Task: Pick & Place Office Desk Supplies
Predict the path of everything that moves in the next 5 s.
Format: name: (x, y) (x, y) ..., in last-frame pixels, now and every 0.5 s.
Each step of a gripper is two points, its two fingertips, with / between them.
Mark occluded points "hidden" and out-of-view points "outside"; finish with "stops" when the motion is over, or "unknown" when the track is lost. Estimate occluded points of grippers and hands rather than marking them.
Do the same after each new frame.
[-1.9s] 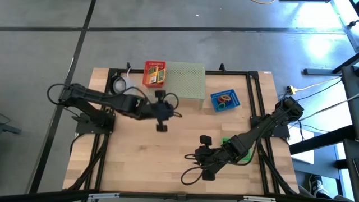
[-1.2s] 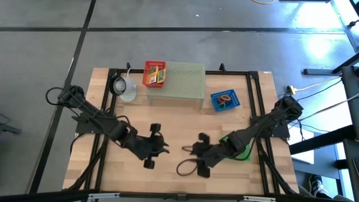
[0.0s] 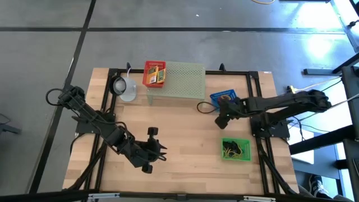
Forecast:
blue basket with rubber rings: (225, 100) (225, 100) (225, 100) (225, 101) (222, 110) (205, 125) (183, 131) (178, 127) stops
robot's left gripper: (167, 149)/(167, 153) (168, 145)/(168, 149) (168, 145)/(168, 149) (168, 145)/(168, 149) (168, 145)/(167, 149) (168, 145)/(167, 149) (164, 155)/(163, 158) (156, 166)/(155, 170) (156, 165)/(155, 168) (164, 155)/(164, 160) (175, 140)/(175, 148)
robot's right gripper: (219, 115)/(222, 112) (214, 111)/(219, 107) (212, 108)/(218, 104) (217, 110)/(218, 109) (221, 119)/(221, 118) (203, 142)/(203, 142) (184, 147)/(184, 147) (179, 141)/(179, 140) (179, 143)/(180, 139) (195, 147)/(195, 141) (204, 156)/(203, 152)

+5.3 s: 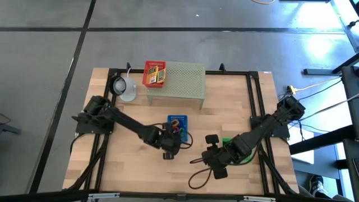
blue basket with rubber rings: (177, 128) (178, 130) (181, 132) (186, 126) (186, 103) (187, 80) (181, 79) (179, 78) (177, 78) stops
robot's left gripper: (175, 137)/(175, 144) (174, 140)/(174, 144) (174, 146)/(174, 146) (182, 142)/(182, 142) (186, 114)/(185, 114) (181, 93)/(181, 94) (175, 91)/(175, 91) (174, 90)/(174, 90) (173, 90)/(173, 90) (173, 89)/(173, 91) (172, 85)/(172, 88)
robot's right gripper: (206, 160)/(205, 156) (206, 160)/(205, 156) (208, 161)/(207, 157) (214, 168)/(214, 164) stops

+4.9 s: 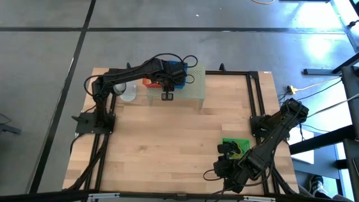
green basket with cables: (236, 149) (236, 149) (236, 149) (236, 149) (236, 149) (236, 149) (236, 148) (231, 145) (203, 137) (195, 130) (194, 129)
robot's left gripper: (172, 84)/(172, 87) (173, 87)/(172, 90) (173, 88)/(172, 92) (175, 120)/(174, 123) (167, 132)/(166, 136) (167, 131)/(166, 135) (167, 131)/(166, 135) (163, 131)/(162, 135) (162, 134)/(161, 138) (160, 137)/(159, 140) (159, 138)/(158, 141)
robot's right gripper: (215, 168)/(214, 164) (219, 165)/(219, 161) (223, 164)/(224, 160) (218, 154)/(224, 150) (221, 145)/(227, 143) (220, 145)/(225, 144) (221, 147)/(226, 145) (223, 150)/(223, 150) (195, 148)/(195, 148) (188, 141)/(188, 140) (192, 147)/(193, 141)

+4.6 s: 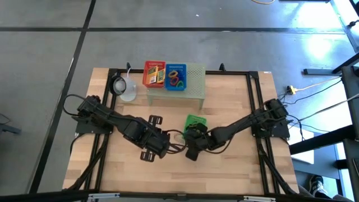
robot's left gripper: (159, 137)/(159, 141) (159, 138)/(158, 141) (163, 134)/(162, 138) (173, 127)/(173, 131) (179, 124)/(179, 127) (184, 127)/(183, 131) (183, 139)/(182, 142) (193, 139)/(192, 142) (196, 140)/(195, 145) stops
robot's right gripper: (187, 142)/(188, 140) (194, 149)/(195, 143) (212, 144)/(213, 138) (220, 138)/(220, 132) (223, 137)/(222, 131) (222, 132)/(222, 127) (222, 124)/(222, 119) (222, 127)/(222, 122) (222, 130)/(222, 125) stops

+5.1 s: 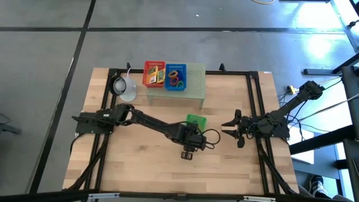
green basket with cables: (194, 129) (195, 130) (199, 130) (210, 121) (206, 92) (197, 78) stops
robot's left gripper: (195, 140)/(193, 145) (193, 141)/(193, 143) (197, 143)/(197, 143) (206, 137)/(206, 137) (206, 109)/(206, 109) (200, 91)/(200, 91) (199, 91)/(199, 91) (199, 92)/(199, 92) (199, 89)/(199, 91) (199, 86)/(199, 91) (202, 98)/(201, 102)

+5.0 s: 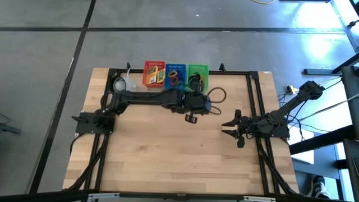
robot's left gripper: (202, 98)/(201, 102) (203, 117)/(203, 122) (201, 137)/(201, 143) (194, 132)/(195, 138) (172, 115)/(175, 119) (165, 134)/(164, 139) (155, 133)/(152, 138) (146, 131)/(144, 136) (142, 130)/(140, 134) (141, 101)/(143, 106) (141, 101)/(142, 105)
robot's right gripper: (222, 130)/(222, 125) (222, 130)/(222, 125) (222, 130)/(222, 125) (222, 131)/(222, 125) (222, 131)/(222, 125) (222, 131)/(222, 126) (222, 131)/(222, 126) (222, 131)/(222, 126) (222, 131)/(222, 126) (222, 131)/(222, 126) (226, 145)/(224, 139)

